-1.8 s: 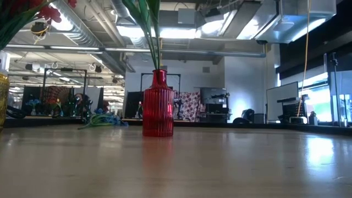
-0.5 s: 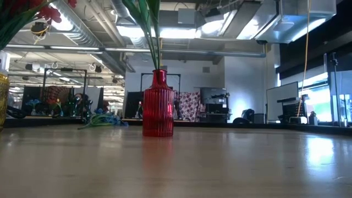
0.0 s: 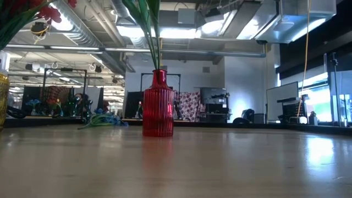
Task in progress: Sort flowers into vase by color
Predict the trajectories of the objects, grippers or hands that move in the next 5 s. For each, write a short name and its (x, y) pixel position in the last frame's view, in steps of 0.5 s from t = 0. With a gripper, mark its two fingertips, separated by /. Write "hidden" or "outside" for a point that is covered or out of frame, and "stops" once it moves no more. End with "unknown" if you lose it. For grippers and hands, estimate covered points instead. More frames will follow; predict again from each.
blue artificial flower with green stem: hidden hidden hidden (29, 10) (30, 7) (36, 6) (36, 6) (39, 5) (40, 4) (33, 2) hidden

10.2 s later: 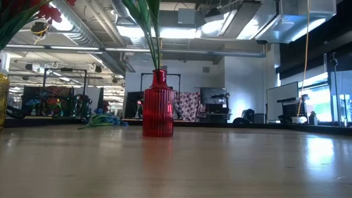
blue artificial flower with green stem: (105, 120) (105, 120) (105, 120) (105, 120) (105, 120) (105, 120) (105, 120) (110, 115) (122, 55) hidden hidden
left gripper: outside outside outside outside (107, 40)/(115, 39) (99, 90)/(112, 90) (90, 119)/(104, 119) (95, 119)/(102, 119) (108, 63)/(110, 63) outside outside

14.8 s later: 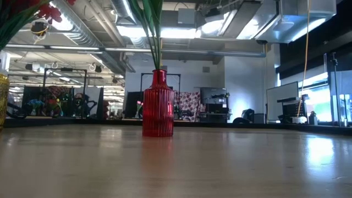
left gripper: outside outside (63, 21)/(66, 21) (51, 35)/(54, 35) (39, 49)/(42, 49) (31, 67)/(34, 66) (52, 84)/(56, 83) (86, 82)/(87, 80) (97, 80)/(98, 78) (101, 74)/(101, 71) (101, 64)/(101, 62)

